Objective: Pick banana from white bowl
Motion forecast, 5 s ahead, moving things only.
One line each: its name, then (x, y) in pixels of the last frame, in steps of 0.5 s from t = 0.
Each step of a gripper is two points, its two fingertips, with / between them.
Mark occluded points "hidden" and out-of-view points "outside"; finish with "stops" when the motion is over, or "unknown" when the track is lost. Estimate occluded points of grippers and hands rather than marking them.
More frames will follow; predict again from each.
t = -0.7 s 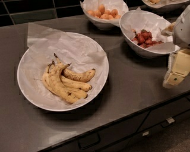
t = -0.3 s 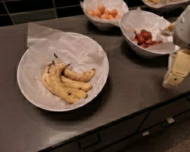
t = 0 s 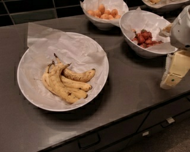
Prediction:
robot gripper: (163, 87)/(160, 34) (147, 91)/(140, 41) (134, 91)/(127, 44) (124, 90)/(117, 44) (113, 88)/(107, 45) (109, 92)/(100, 41) (105, 96)/(94, 37) (91, 95)/(83, 39) (72, 94)/(71, 48) (60, 94)/(65, 55) (59, 96)/(66, 58)

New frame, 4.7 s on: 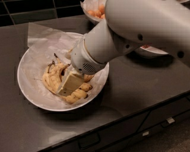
spotted yellow banana: (60, 84) (60, 84) (60, 84) (60, 84) (60, 84) (60, 84) (60, 84) (59, 82) (58, 81) (57, 79) (62, 77)
robot gripper: (59, 94)/(66, 56) (59, 96)/(67, 59) (59, 98)/(67, 63) (58, 99)/(67, 66) (57, 99)/(67, 67) (57, 98)/(67, 68) (58, 98)/(66, 71) (58, 96)/(65, 76) (58, 97)/(63, 78) (56, 92)/(61, 76) (59, 89)/(63, 72)

